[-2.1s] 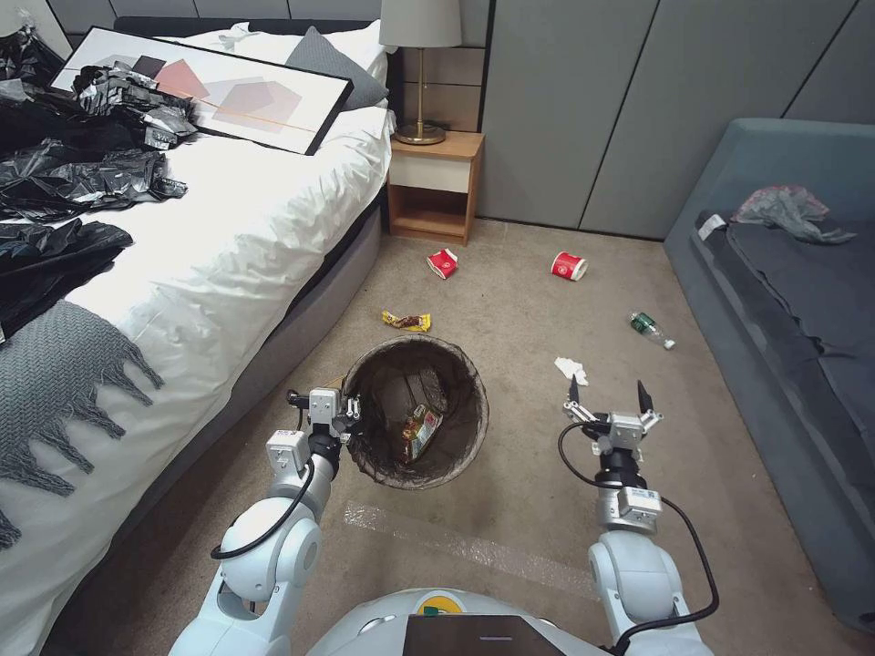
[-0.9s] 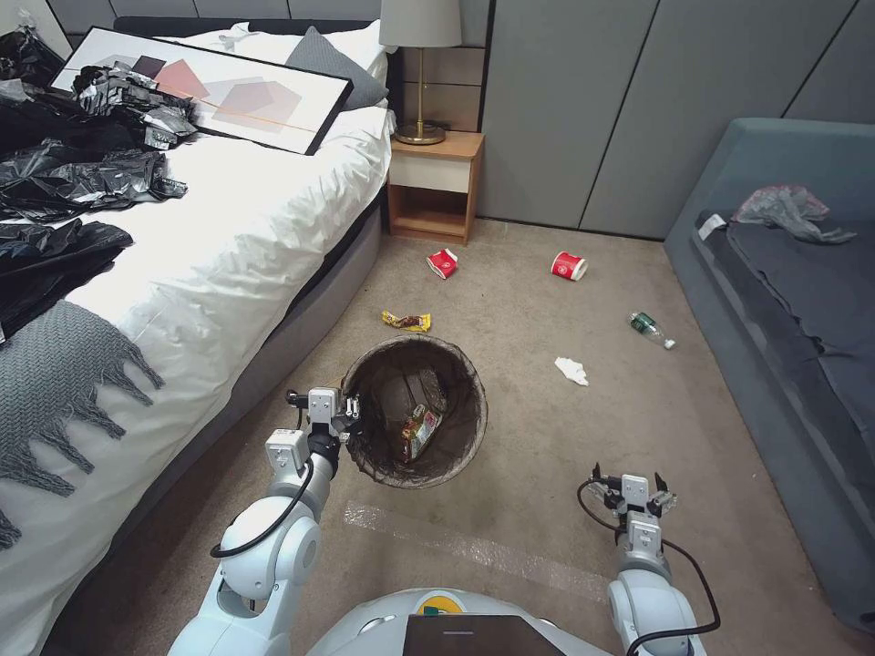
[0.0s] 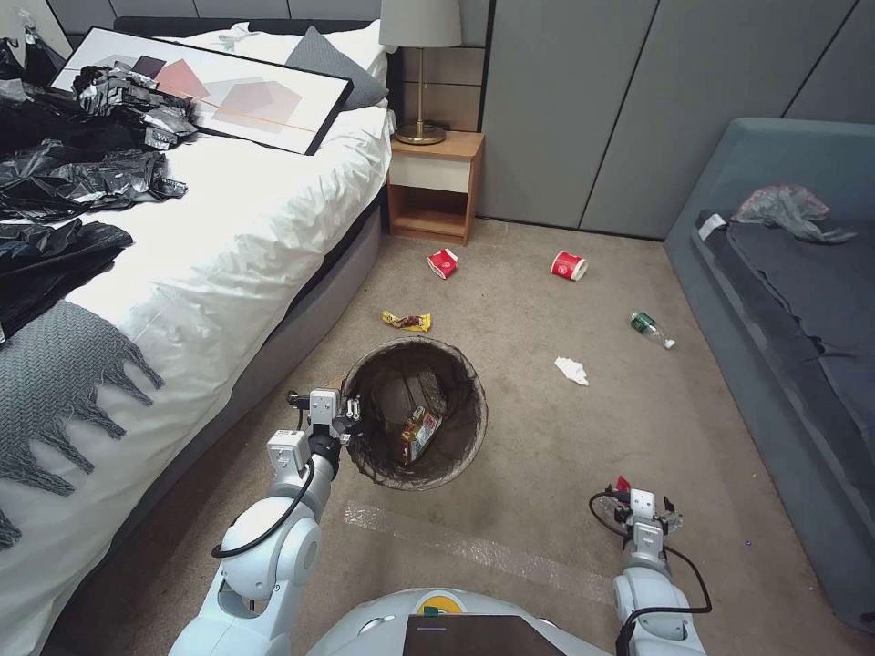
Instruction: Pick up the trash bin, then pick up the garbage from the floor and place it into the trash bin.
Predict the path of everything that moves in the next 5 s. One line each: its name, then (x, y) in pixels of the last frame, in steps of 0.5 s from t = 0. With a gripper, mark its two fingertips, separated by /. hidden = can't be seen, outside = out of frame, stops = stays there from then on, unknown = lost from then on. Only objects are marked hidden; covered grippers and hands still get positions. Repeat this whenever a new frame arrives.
small red wrapper: (625, 491) (625, 491) (625, 491) (625, 491) (626, 490) (628, 490) (630, 489) (556, 437) (482, 385) (441, 381) (421, 411)
robot's right gripper: (666, 499)/(612, 485) (660, 495)/(608, 481) (660, 512)/(609, 497) (654, 508)/(609, 494) (643, 507)/(613, 498) (630, 507)/(625, 505) (634, 511)/(634, 511) (599, 399)/(599, 399) (488, 350)/(488, 350) (438, 381)/(438, 381) (414, 412)/(405, 421)

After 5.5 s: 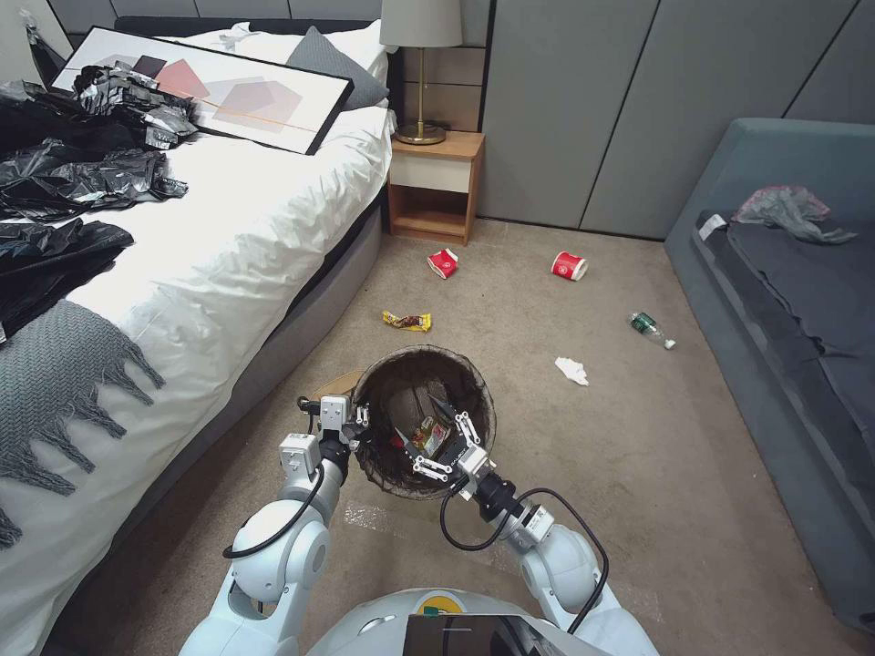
crumpled white tissue: (571, 370) (571, 370) (571, 370) (571, 370) (571, 370) (571, 370) (582, 399) (606, 473) (613, 491) (618, 502) (618, 502)
plastic bottle with green label: (651, 329) (651, 329) (651, 329) (651, 329) (651, 329) (651, 329) (666, 353) (707, 411) (716, 427) (722, 436) (722, 436)
robot's right gripper: (427, 401)/(397, 432) (458, 375)/(410, 414) (589, 358)/(523, 364) (651, 412)/(587, 401) (651, 412)/(586, 402) (654, 407)/(590, 397) (653, 405)/(588, 395) (655, 401)/(590, 392) (661, 392)/(594, 384) (661, 400)/(595, 393) (666, 437)/(606, 427)

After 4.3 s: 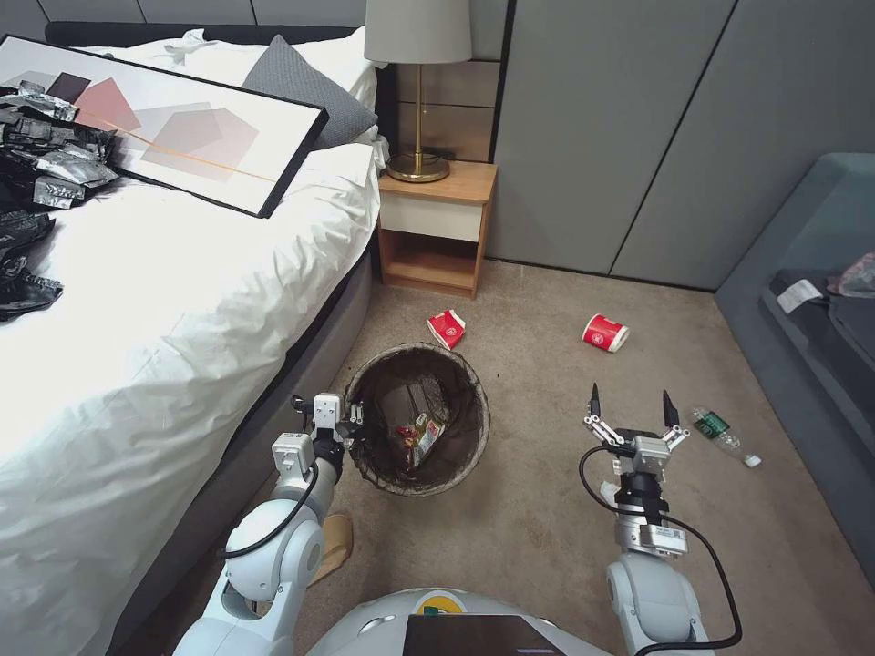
crumpled white tissue: (618, 502) (618, 502) (618, 502) (618, 502) (618, 502) (619, 500) (620, 499) (624, 499) (625, 486) (612, 400) (513, 359)
robot's right gripper: (664, 392)/(597, 384) (663, 424)/(601, 415) (664, 459)/(607, 448) (658, 476)/(604, 464) (649, 506)/(599, 493) (653, 506)/(606, 492) (642, 519)/(615, 511) (633, 516)/(625, 514) (635, 507)/(635, 507) (631, 461)/(630, 461) (563, 352)/(562, 352)

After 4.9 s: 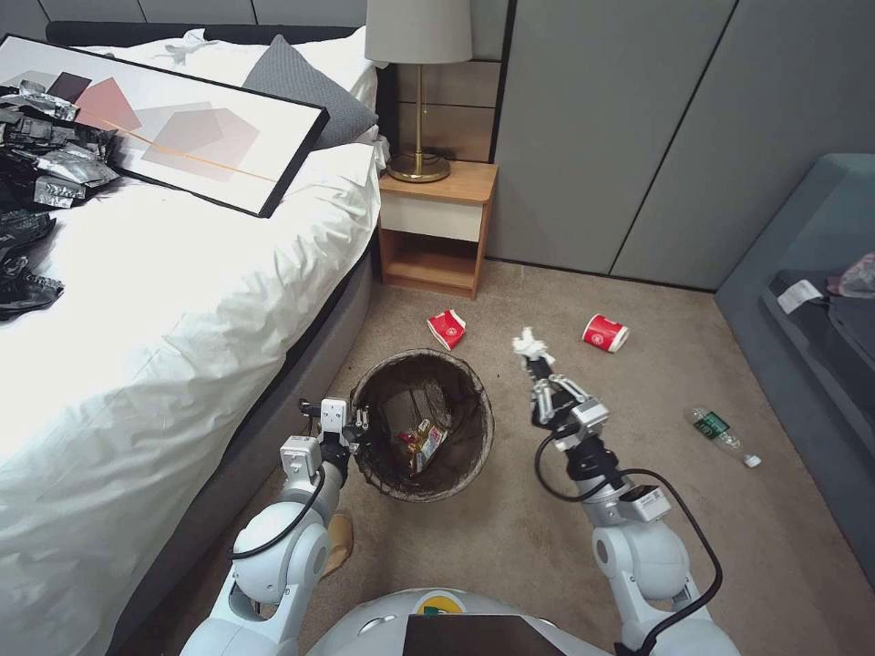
crumpled white tissue: (532, 348) (436, 402) (418, 421) (407, 461) (410, 458) (409, 456) (405, 452) stops
robot's right gripper: (598, 376)/(597, 376) (440, 394)/(440, 394) (413, 422)/(410, 427) (427, 411)/(402, 440) (439, 405)/(399, 449) (519, 352)/(463, 376) (616, 382)/(551, 381) (634, 396)/(569, 392) stops

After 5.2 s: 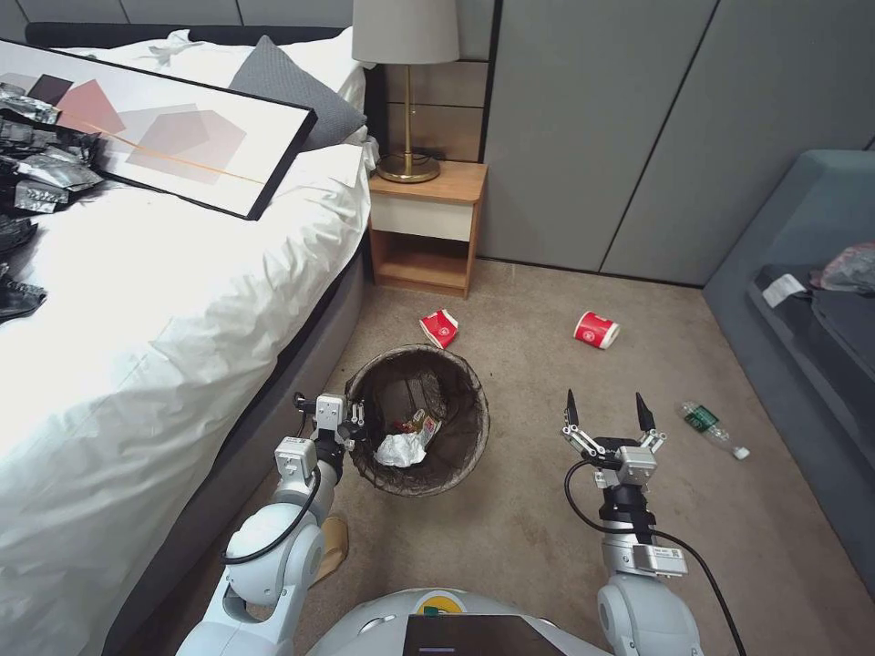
plastic bottle with green label: (711, 428) (669, 403) (650, 392) (649, 394) (655, 406) (687, 456) (715, 508) stops
robot's right gripper: (636, 395)/(571, 392) (636, 394)/(571, 391) (635, 394)/(571, 390) (636, 392)/(572, 388) (639, 391)/(574, 387) (641, 392)/(577, 387) (648, 385)/(581, 380) (678, 383)/(607, 379) (699, 408)/(635, 410) (718, 443)/(660, 449) (744, 457)/(691, 472)

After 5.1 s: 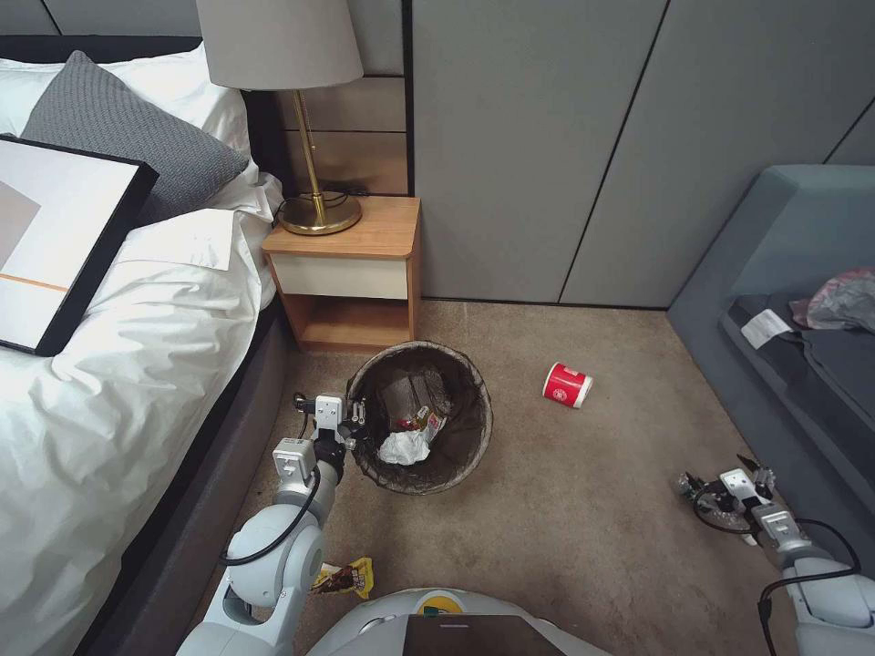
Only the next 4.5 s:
plastic bottle with green label: (715, 508) (715, 508) (715, 508) (715, 508) (708, 507) (702, 505) (682, 472) (626, 398) (535, 365) (447, 381)
robot's right gripper: (747, 459)/(694, 475) (747, 487)/(696, 502) (734, 501)/(684, 512) (744, 494)/(692, 500) (727, 492)/(685, 497) (709, 499)/(693, 501) (696, 477)/(682, 477) (628, 376)/(614, 378) (553, 332)/(538, 340) (460, 359)/(448, 370)

